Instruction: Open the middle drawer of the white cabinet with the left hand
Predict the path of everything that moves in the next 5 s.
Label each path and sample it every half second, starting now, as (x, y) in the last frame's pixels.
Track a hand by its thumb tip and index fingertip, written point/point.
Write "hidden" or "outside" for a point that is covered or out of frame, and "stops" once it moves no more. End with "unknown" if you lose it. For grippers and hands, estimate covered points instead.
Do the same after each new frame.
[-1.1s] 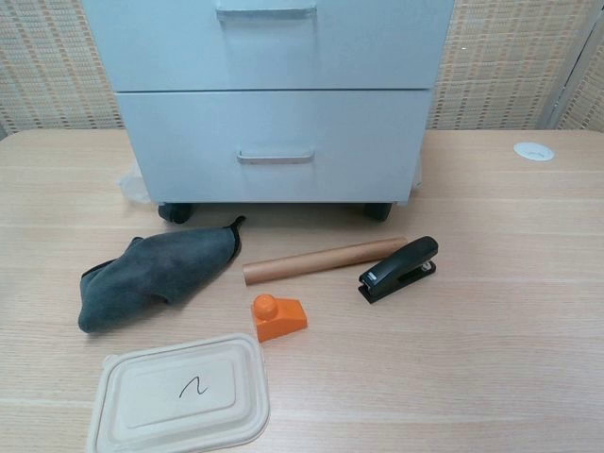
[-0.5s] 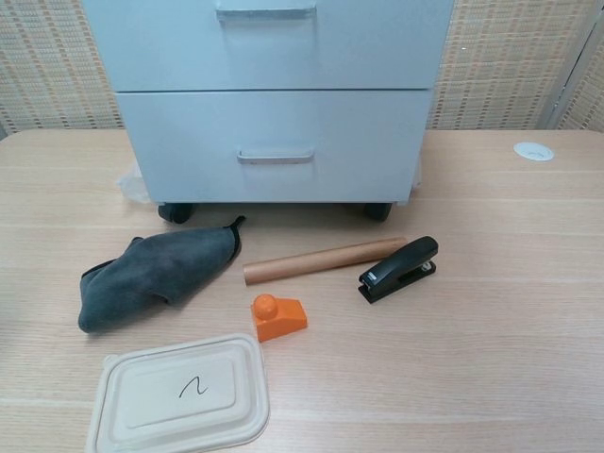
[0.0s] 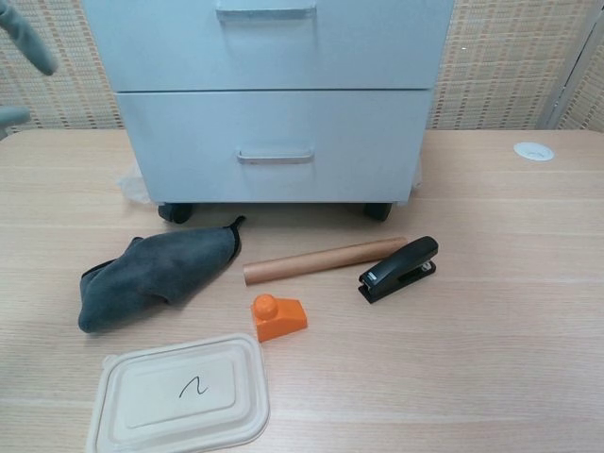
white cabinet middle drawer: (268, 30) (268, 30) (268, 30) (268, 31) (267, 36) (265, 42) (263, 46) (261, 51) (260, 56) (258, 60) (258, 61)
left robot hand: (26, 115)/(50, 70) (139, 21)/(162, 12) (204, 7)/(230, 2) (219, 22)/(245, 13) (218, 25)/(246, 18) (204, 30)/(236, 23) (188, 34)/(223, 27) (176, 36)/(216, 32) (166, 38)/(210, 37) (153, 43)/(200, 40) (117, 39)/(164, 31)

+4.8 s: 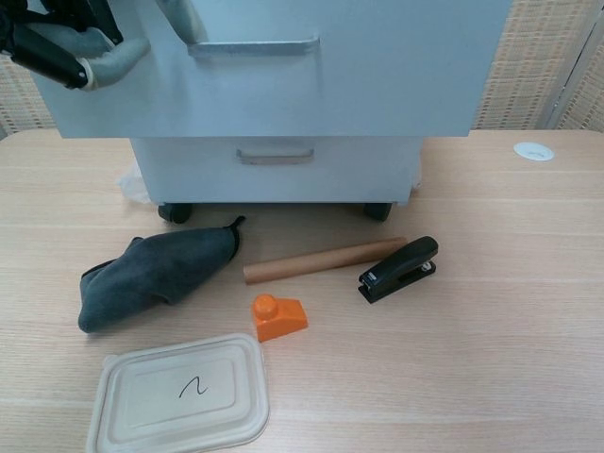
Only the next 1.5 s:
left robot hand: (145, 44)/(195, 42) (76, 31)/(117, 16) (34, 23)/(71, 0) outside

